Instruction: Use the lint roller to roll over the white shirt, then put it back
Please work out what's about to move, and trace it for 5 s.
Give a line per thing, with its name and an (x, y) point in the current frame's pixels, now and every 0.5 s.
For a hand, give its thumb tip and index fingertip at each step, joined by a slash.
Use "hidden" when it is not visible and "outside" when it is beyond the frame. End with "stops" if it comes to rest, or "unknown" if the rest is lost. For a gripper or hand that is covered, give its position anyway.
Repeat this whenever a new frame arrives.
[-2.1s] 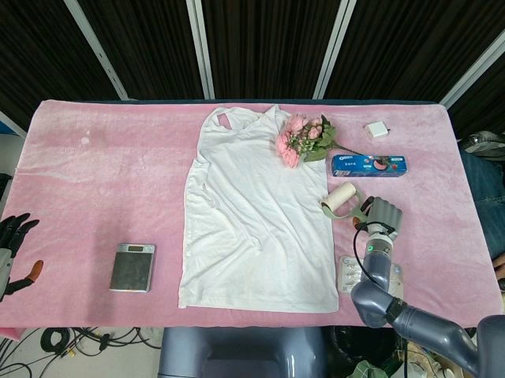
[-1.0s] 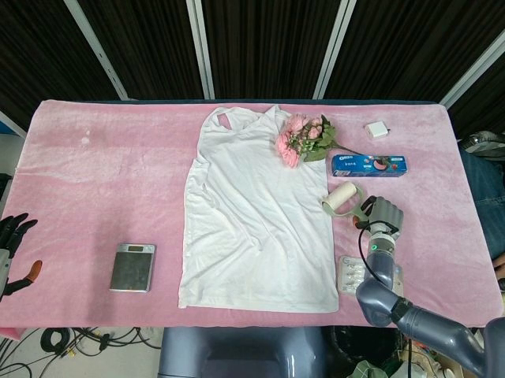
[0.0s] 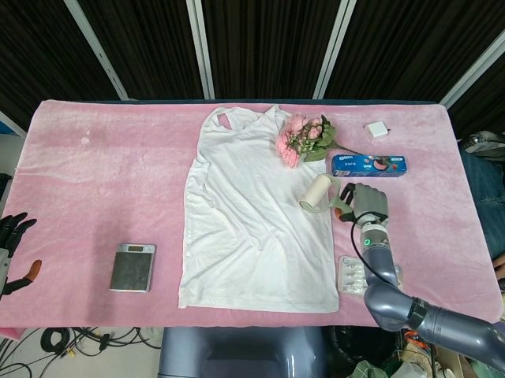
green-handled lint roller: (330, 199) (297, 209) (288, 214) (274, 215) (258, 215) (267, 217) (288, 223) (311, 228) (326, 234) (311, 229) (285, 226)
right robot hand: (336, 209)/(342, 199) (305, 214)/(308, 205) (295, 219)/(297, 209) (281, 219)/(283, 210) (264, 218)/(267, 210) (276, 223)/(278, 213) (297, 228)/(300, 219) (321, 234)/(323, 225) (336, 240)/(338, 230) (318, 234)/(320, 224) (292, 231)/(294, 221)

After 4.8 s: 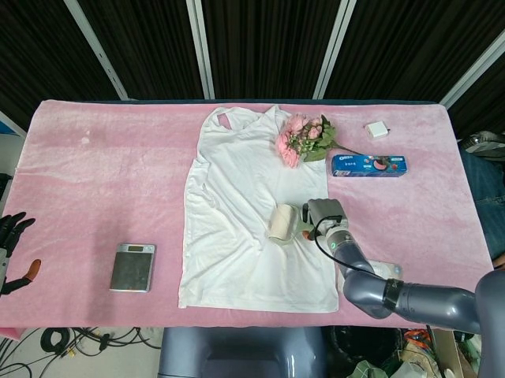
green-handled lint roller: (297, 226) (268, 226) (250, 226) (255, 224) (286, 226) (314, 227) (334, 220) (355, 210) (369, 209) stops
right robot hand: (304, 231)/(305, 221) (275, 231)/(276, 221) (258, 230)/(258, 221) (264, 228)/(264, 219) (296, 232)/(296, 222) (324, 234)/(324, 224) (344, 227)/(345, 218) (364, 218)/(367, 208) (376, 217)/(380, 207) (375, 222)/(377, 198) (375, 228)/(376, 191)

